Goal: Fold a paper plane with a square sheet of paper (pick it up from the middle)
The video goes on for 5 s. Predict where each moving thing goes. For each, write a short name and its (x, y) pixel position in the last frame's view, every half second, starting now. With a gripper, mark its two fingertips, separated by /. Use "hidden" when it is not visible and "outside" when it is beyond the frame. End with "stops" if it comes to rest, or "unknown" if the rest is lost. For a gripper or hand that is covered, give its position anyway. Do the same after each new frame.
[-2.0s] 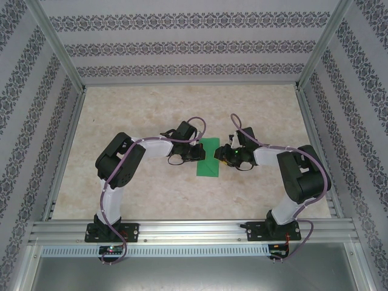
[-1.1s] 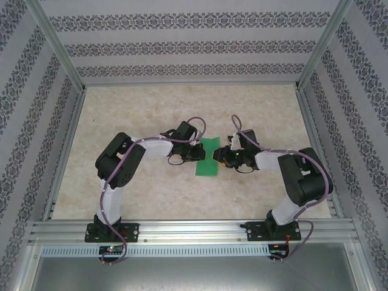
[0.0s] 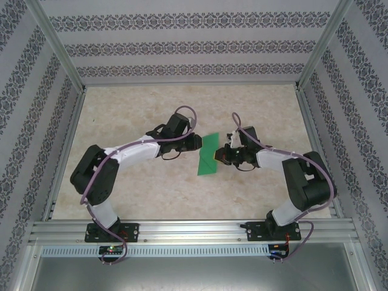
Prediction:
green paper sheet: (209, 154) (220, 155) (220, 156) (211, 158) stops
robot's left gripper: (196, 145)/(201, 144) (167, 134)/(173, 133) (142, 139)/(150, 135) (138, 142)/(147, 138) (190, 145)/(195, 144) (203, 151)/(207, 150) (201, 154)/(205, 154) (201, 154)/(205, 154) (202, 155)/(205, 154) (202, 155)/(206, 155) (199, 156)/(208, 158)
robot's right gripper: (213, 158)/(213, 158) (225, 143)/(225, 143) (214, 158)/(215, 157) (188, 161)/(197, 160) (219, 150)/(226, 154) (217, 156)/(223, 160) (218, 163)/(224, 166) (218, 165)/(223, 168) (214, 164)/(220, 168) (213, 157)/(217, 160) (214, 157)/(214, 158)

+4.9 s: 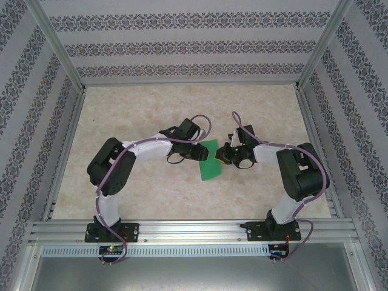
robot's left gripper: (198, 156)/(205, 157) (209, 169)/(220, 177) (209, 168)/(217, 175) (212, 169)/(212, 169) (209, 170)/(209, 170) (208, 171)/(208, 171) (202, 168)/(202, 169) stops
robot's right gripper: (214, 158)/(215, 158) (214, 156)/(214, 157) (214, 157)/(215, 158) (214, 157)/(217, 160) (215, 148)/(216, 149) (211, 154)/(212, 155) stops

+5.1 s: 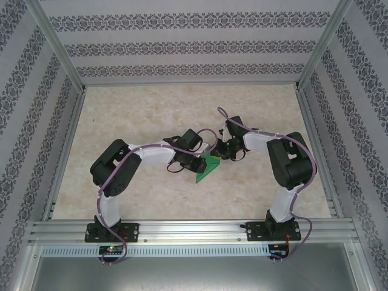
robot's right gripper: (210, 155)/(213, 156) (210, 155)/(213, 156) (218, 151)/(218, 152) (210, 162)/(210, 162) (210, 166)/(211, 167) (214, 161)/(215, 161) (215, 164)/(215, 164) (215, 160)/(215, 161) (208, 168)/(208, 168) (209, 170)/(209, 170) (206, 173)/(206, 173)

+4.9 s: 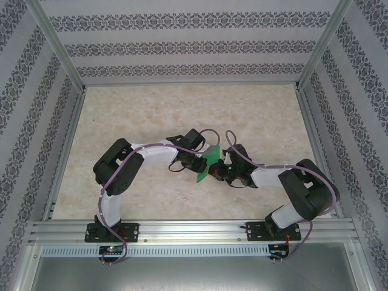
robot's right gripper: (207, 173)/(207, 173) (205, 174)/(205, 174) (203, 176)/(203, 176) (202, 176)/(202, 177) (204, 176)/(204, 176) (201, 178)/(201, 178) (200, 179)/(200, 179) (198, 180)/(198, 180) (197, 181)/(197, 181) (198, 181)/(198, 181) (211, 171)/(211, 171)

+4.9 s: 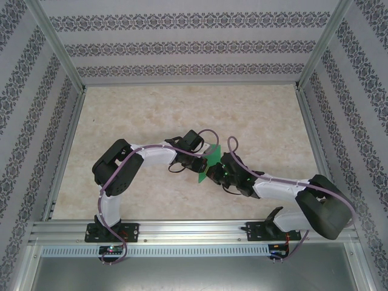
robot's left gripper: (203, 169)/(204, 170) (203, 169)/(204, 170) (202, 168)/(205, 170) (197, 163)/(200, 164) (207, 174)/(208, 174) (207, 176)/(207, 176) (205, 176)/(206, 176) (201, 180)/(202, 180) (194, 184)/(195, 184) (204, 170)/(205, 170) (201, 174)/(201, 174)
robot's right gripper: (207, 173)/(207, 174) (212, 163)/(213, 163) (210, 164)/(210, 164) (209, 164)/(209, 164) (209, 164)/(209, 164) (209, 164)/(209, 164) (209, 164)/(209, 164) (209, 164)/(209, 164) (209, 164)/(209, 164) (209, 164)/(209, 164) (210, 160)/(210, 161)

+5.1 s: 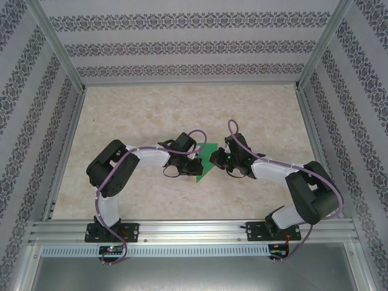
robot's left gripper: (201, 174)/(201, 174) (200, 174)/(201, 174) (199, 174)/(200, 174) (197, 175)/(198, 175) (196, 160)/(197, 160) (194, 162)/(197, 162) (197, 163)/(199, 163) (194, 166)/(196, 166) (194, 166)/(195, 166) (192, 165)/(197, 165) (192, 172)/(199, 174)
robot's right gripper: (209, 160)/(210, 160) (207, 166)/(207, 166) (212, 162)/(212, 162) (219, 153)/(221, 155) (215, 155)/(220, 159) (210, 160)/(215, 164) (210, 159)/(216, 164) (209, 158)/(214, 163) (205, 159)/(210, 164) (203, 161)/(205, 162) (203, 161)/(204, 162)

